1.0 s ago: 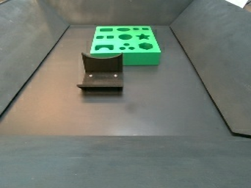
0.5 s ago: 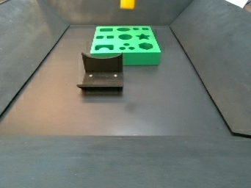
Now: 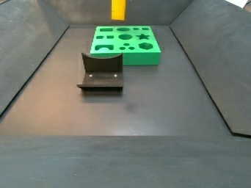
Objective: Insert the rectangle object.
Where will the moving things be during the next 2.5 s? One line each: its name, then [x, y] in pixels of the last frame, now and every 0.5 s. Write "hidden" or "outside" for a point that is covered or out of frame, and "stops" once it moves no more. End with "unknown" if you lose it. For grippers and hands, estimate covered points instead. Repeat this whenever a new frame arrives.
yellow rectangular block: [118, 7] [111, 7] [103, 5] [97, 8] [100, 13] [104, 14]

